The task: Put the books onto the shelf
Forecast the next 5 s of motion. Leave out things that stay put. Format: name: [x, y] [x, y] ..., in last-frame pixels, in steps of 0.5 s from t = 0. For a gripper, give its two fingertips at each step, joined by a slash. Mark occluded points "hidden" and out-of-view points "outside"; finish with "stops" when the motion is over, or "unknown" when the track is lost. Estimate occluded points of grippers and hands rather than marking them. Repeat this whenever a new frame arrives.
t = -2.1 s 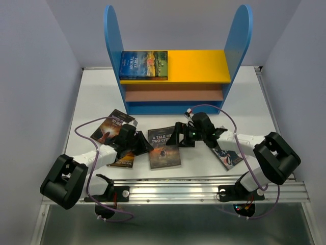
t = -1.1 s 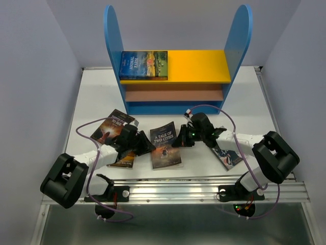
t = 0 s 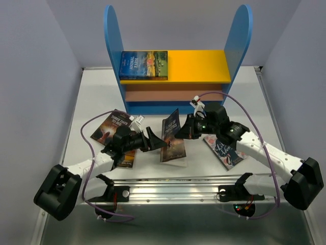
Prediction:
dark A Tale of Two Cities book: [173, 139] [176, 139] [176, 137] [173, 139] [173, 140] [176, 142] [179, 143] stops
robot's left gripper: [159, 145]/[167, 144] [165, 151]/[168, 150] [166, 149]/[166, 149] [161, 144]/[162, 143] [162, 144]/[163, 144] [163, 144]/[166, 144] [168, 143]/[170, 143] [169, 139]/[181, 141] [168, 137]/[184, 140] [174, 139]/[181, 139] [173, 139]/[179, 140]
robot's right gripper: [175, 136]/[175, 136] [177, 137]/[177, 137] [178, 134]/[178, 134] [183, 134]/[198, 136] [176, 128]/[192, 129] [165, 118]/[181, 118] [169, 125]/[182, 124] [174, 124]/[179, 124] stops

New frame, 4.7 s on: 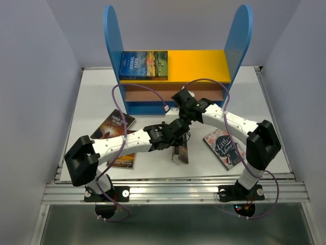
dark A Tale of Two Cities book: [180, 140] [179, 141] [178, 141] [170, 136] [172, 116] [176, 85] [170, 50] [148, 46] [148, 55] [157, 60] [150, 67]
robot's left gripper: [172, 139]/[180, 140] [173, 139]/[178, 139] [169, 142]/[173, 142] [161, 138]/[165, 137] [161, 119]/[165, 120] [175, 68]/[180, 68] [160, 49]/[164, 46] [142, 52]/[143, 47] [147, 63]/[149, 58] [150, 68]/[153, 64] [137, 77]/[149, 60]
robot's right gripper: [173, 124]/[177, 125] [173, 123]/[178, 124] [168, 117]/[184, 121] [192, 106]/[208, 113] [200, 123]/[216, 131] [202, 121]/[218, 130] [200, 122]/[216, 131] [199, 121]/[215, 129] [196, 122]/[212, 129] stops

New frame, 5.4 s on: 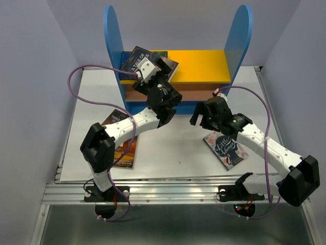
robot's left gripper: [138, 78]/[152, 62] [131, 79]/[151, 69] [129, 73]/[148, 74] [116, 77]/[138, 73] [113, 84]/[134, 74] [108, 89]/[130, 83] [97, 95]/[119, 89] [98, 94]/[118, 86] [107, 49]/[131, 42] [145, 72]/[145, 72] [150, 95]/[150, 95]
robot's right gripper: [192, 120]/[208, 125] [189, 116]/[205, 118] [186, 105]/[202, 106] [182, 97]/[198, 98] [178, 90]/[194, 92] [179, 90]/[194, 92] [182, 91]/[198, 93] [185, 94]/[201, 97] [189, 95]/[205, 98] [182, 87]/[197, 88] [177, 75]/[185, 75]

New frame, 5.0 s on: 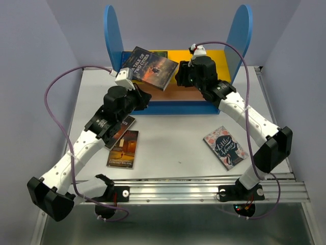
dark A Tale of Two Cities book: [150, 68] [147, 67] [145, 66] [144, 65] [144, 65] [144, 64] stops
robot's left gripper: [150, 95]/[150, 95] [160, 92]/[160, 92] [163, 82]/[163, 82] [150, 80]/[150, 80] [135, 80]/[135, 80] [133, 80]/[133, 80] [133, 76]/[133, 76] [129, 75]/[130, 75] [114, 96]/[130, 89] [129, 124]/[143, 118] [145, 128]/[158, 125]
robot's right gripper: [177, 75]/[185, 75] [172, 66]/[179, 65] [167, 60]/[175, 58] [168, 63]/[176, 61] [167, 64]/[176, 61] [167, 64]/[176, 61] [167, 62]/[175, 60] [167, 62]/[176, 59] [183, 71]/[202, 71] [208, 113]/[225, 119] [229, 127]/[243, 137]

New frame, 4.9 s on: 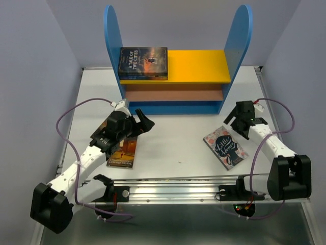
floral Little Women book: [226, 148] [222, 149] [212, 151] [201, 153] [192, 154] [187, 153] [186, 148] [186, 139] [185, 130] [183, 125] [179, 109]
robot's left gripper: [140, 128]/[153, 123] [159, 133]/[172, 131] [185, 142]/[196, 143] [189, 146]/[194, 146] [188, 143]/[192, 143] [187, 141]/[191, 141] [180, 132]/[193, 133] [170, 141]/[181, 140] [176, 142]/[183, 142] [177, 134]/[178, 135] [174, 124]/[176, 125]
robot's right gripper: [228, 123]/[243, 133] [221, 134]/[233, 145] [206, 140]/[216, 150] [200, 142]/[209, 151] [197, 147]/[201, 152] [197, 153]/[197, 153] [197, 143]/[197, 143] [196, 135]/[196, 135] [195, 128]/[195, 128] [194, 124]/[194, 124] [196, 109]/[207, 112]

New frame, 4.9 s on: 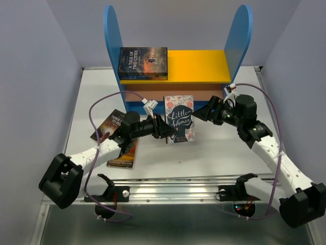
floral Little Women book: [180, 119] [176, 71] [163, 60] [147, 59] [142, 62] [141, 64] [141, 63] stops
robot's left gripper: [175, 129]/[177, 130] [175, 89]/[178, 90] [164, 62]/[166, 59] [159, 68]/[160, 63] [154, 69]/[154, 63] [153, 73]/[153, 54] [153, 74]/[157, 56] [151, 73]/[158, 55] [146, 77]/[156, 62] [137, 84]/[142, 77] [130, 79]/[130, 79]
robot's right gripper: [192, 113]/[202, 116] [202, 108]/[216, 111] [203, 108]/[216, 111] [203, 108]/[216, 112] [203, 108]/[216, 112] [197, 111]/[210, 113] [177, 98]/[187, 94] [166, 83]/[175, 78] [166, 83]/[175, 78] [163, 80]/[171, 75] [160, 76]/[169, 71]

